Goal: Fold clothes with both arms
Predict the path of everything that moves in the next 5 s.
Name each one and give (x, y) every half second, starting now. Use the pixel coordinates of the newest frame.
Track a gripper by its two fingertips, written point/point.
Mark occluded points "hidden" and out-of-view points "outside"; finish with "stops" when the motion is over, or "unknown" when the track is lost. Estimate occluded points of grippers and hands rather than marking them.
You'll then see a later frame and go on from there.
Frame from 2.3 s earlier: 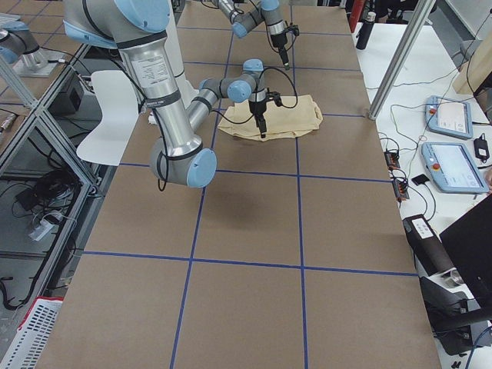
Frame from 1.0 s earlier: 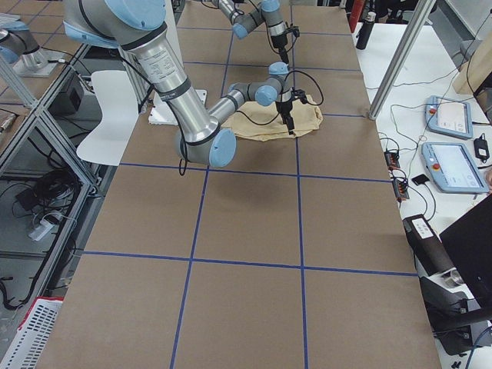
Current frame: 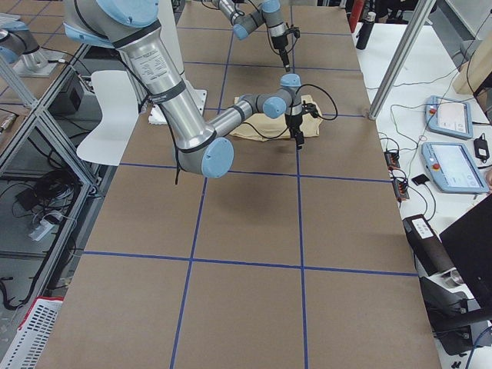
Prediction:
robot's left gripper: (286, 67)/(289, 72) (285, 66)/(287, 71) (261, 77)/(265, 80) (240, 89)/(245, 92) (234, 94)/(239, 98) (234, 97)/(239, 101) (236, 98)/(240, 102) (237, 98)/(241, 102) (237, 100)/(241, 103) stops
robot's right gripper: (294, 138)/(300, 149) (292, 127)/(299, 140) (279, 117)/(282, 132) (274, 109)/(275, 126) stops

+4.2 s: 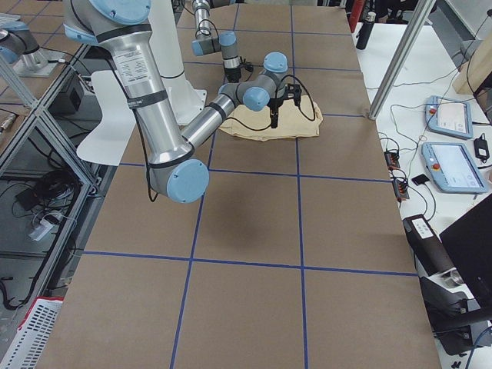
robot's right gripper: (273, 111)/(274, 127) (273, 110)/(274, 127) (273, 110)/(273, 126) (265, 109)/(262, 125) (251, 109)/(244, 122) (239, 114)/(229, 126) (238, 120)/(228, 131) (239, 121)/(229, 131) (239, 122)/(230, 132) (238, 125)/(230, 132) (236, 127)/(232, 131)

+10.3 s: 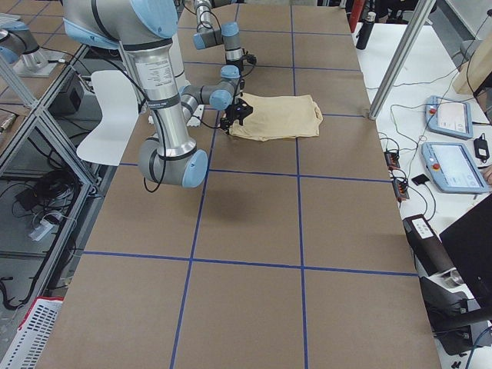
robot's left gripper: (241, 97)/(241, 97) (241, 97)/(241, 97) (241, 97)/(241, 97) (241, 97)/(241, 97) (241, 97)/(241, 97) (241, 97)/(241, 97) (241, 97)/(241, 97) (241, 97)/(241, 97) (241, 97)/(241, 97) (245, 94)/(245, 94) (262, 87)/(262, 87)
robot's right gripper: (241, 126)/(228, 134) (240, 126)/(228, 134) (240, 127)/(229, 134) (240, 127)/(230, 133) (240, 127)/(231, 133) (240, 127)/(232, 133) (239, 128)/(233, 132) (237, 129)/(236, 130) (238, 125)/(238, 126) (243, 121)/(243, 121) (258, 112)/(258, 113)

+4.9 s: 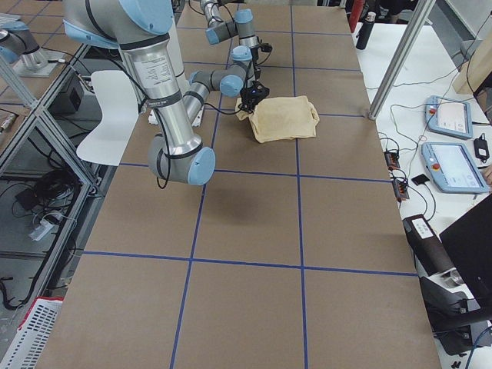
pale yellow shirt: (280, 118) (285, 118) (291, 118) (294, 118) stops
robot's left gripper: (259, 87)/(260, 87) (281, 84)/(281, 84) (292, 86)/(292, 86) (295, 88)/(296, 88) (299, 88)/(300, 88) (304, 89)/(304, 89) (305, 90)/(305, 90) (305, 87)/(310, 87) (304, 76)/(312, 77) (298, 65)/(305, 66) (298, 65)/(305, 66)
robot's right gripper: (256, 113)/(255, 114) (279, 108)/(278, 109) (294, 110)/(293, 110) (301, 113)/(300, 113) (303, 113)/(302, 114) (307, 119)/(306, 119) (308, 115)/(307, 116) (317, 112)/(310, 120) (316, 101)/(307, 114) (292, 97)/(288, 109) (288, 100)/(290, 110)

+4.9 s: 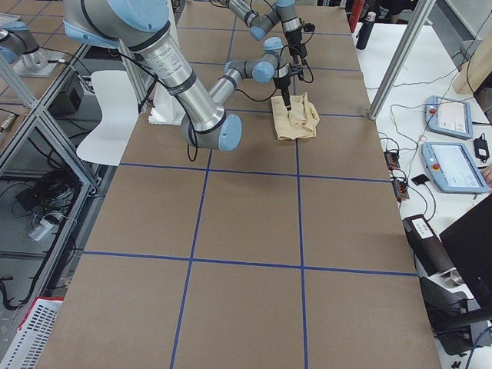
robot's right gripper: (287, 100)/(289, 110) (294, 102)/(297, 113) (301, 103)/(305, 113) (300, 108)/(303, 118) (297, 111)/(301, 121) (299, 103)/(303, 114) (303, 106)/(307, 117) (297, 108)/(301, 120) (304, 108)/(308, 118) (316, 108)/(320, 118) (326, 106)/(330, 117)

